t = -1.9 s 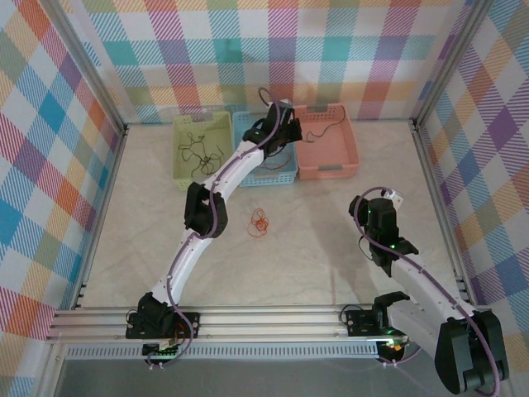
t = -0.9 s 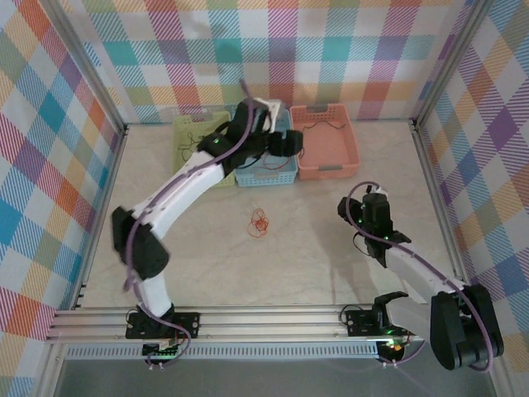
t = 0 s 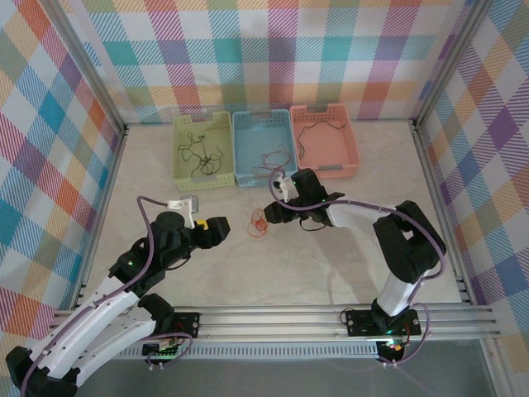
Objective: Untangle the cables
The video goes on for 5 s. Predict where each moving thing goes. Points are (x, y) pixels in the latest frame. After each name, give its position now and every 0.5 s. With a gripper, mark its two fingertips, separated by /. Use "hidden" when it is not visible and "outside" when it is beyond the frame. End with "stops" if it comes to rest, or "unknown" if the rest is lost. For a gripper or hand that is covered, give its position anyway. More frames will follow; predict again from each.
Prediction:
orange cable: (259, 223) (259, 223) (259, 223) (259, 223) (260, 209) (262, 210) (263, 212) (265, 209) (266, 207) (266, 206) (263, 201)
robot's left gripper: (208, 221)/(227, 219) (208, 225)/(227, 223) (209, 226)/(227, 223) (212, 226)/(230, 224) (231, 230)/(245, 227) (244, 225)/(254, 223) (249, 228)/(258, 226) (254, 223)/(265, 220) (252, 215)/(266, 210) (245, 214)/(260, 207) (200, 204)/(214, 193)
robot's right gripper: (265, 214)/(273, 211) (264, 219)/(270, 216) (262, 221)/(267, 219) (265, 222)/(265, 221) (269, 208)/(270, 208) (271, 208)/(271, 208) (270, 210)/(270, 210) (269, 209)/(270, 209) (269, 212)/(270, 212) (272, 212)/(272, 211) (304, 207)/(304, 207)

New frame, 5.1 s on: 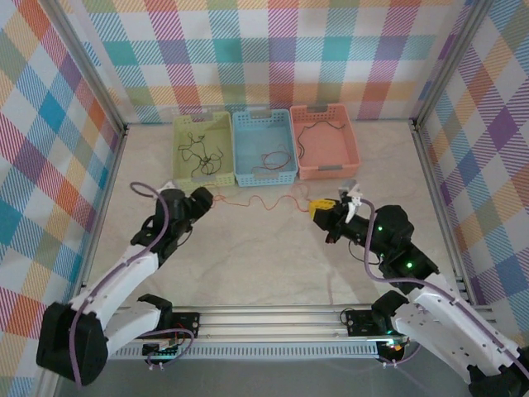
orange cable: (263, 200) (340, 196) (384, 206) (306, 198) (303, 200) (304, 197) (303, 197) (294, 195) (269, 200) (274, 214) (279, 184)
robot's left gripper: (193, 205)/(207, 193) (168, 212)/(172, 208) (172, 202)/(178, 197) (234, 201)/(250, 203) (272, 201)/(289, 210) (295, 194)/(312, 209) (306, 205)/(306, 205) (277, 190)/(278, 190) (267, 179)/(268, 179) (277, 186)/(277, 186) (284, 150)/(284, 150)
robot's right gripper: (310, 204)/(310, 204) (359, 192)/(360, 192) (358, 193)/(359, 193) (328, 177)/(329, 177) (317, 175)/(317, 175) (315, 172)/(316, 172) (318, 167)/(318, 167) (352, 176)/(359, 180) (327, 183)/(337, 180) (296, 208)/(303, 195) (301, 211)/(314, 202)

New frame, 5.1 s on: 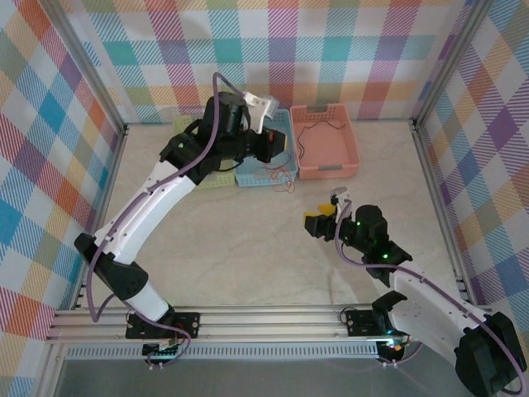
orange cable: (282, 175) (281, 157) (284, 160) (286, 163) (286, 166) (274, 163) (267, 149) (271, 135) (262, 138) (264, 139) (268, 139)
robot's left gripper: (284, 139)/(285, 139) (289, 128)/(289, 128) (292, 141)/(293, 141) (291, 138)/(291, 138) (287, 122)/(288, 122) (282, 116)/(283, 116) (269, 91)/(269, 90) (273, 87)/(273, 87) (272, 102)/(272, 101) (256, 130)/(278, 125) (190, 168)/(220, 162)
robot's right gripper: (304, 214)/(317, 207) (304, 210)/(317, 202) (293, 166)/(307, 155) (286, 154)/(293, 150) (293, 178)/(299, 176) (300, 188)/(312, 185) (307, 191)/(323, 187) (308, 204)/(325, 199) (308, 204)/(324, 199) (307, 204)/(324, 199) (328, 195)/(358, 195)

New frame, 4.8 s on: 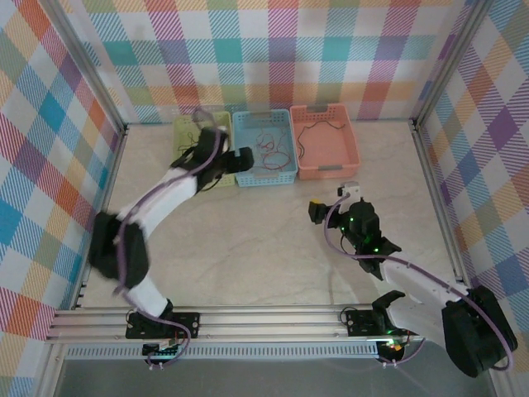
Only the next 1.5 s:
robot's left gripper: (220, 161)/(248, 157) (172, 207)/(202, 205) (163, 199)/(192, 196) (171, 199)/(199, 198)
robot's right gripper: (314, 200)/(342, 196) (340, 196)/(371, 196) (353, 196)/(383, 198) (354, 188)/(383, 190)

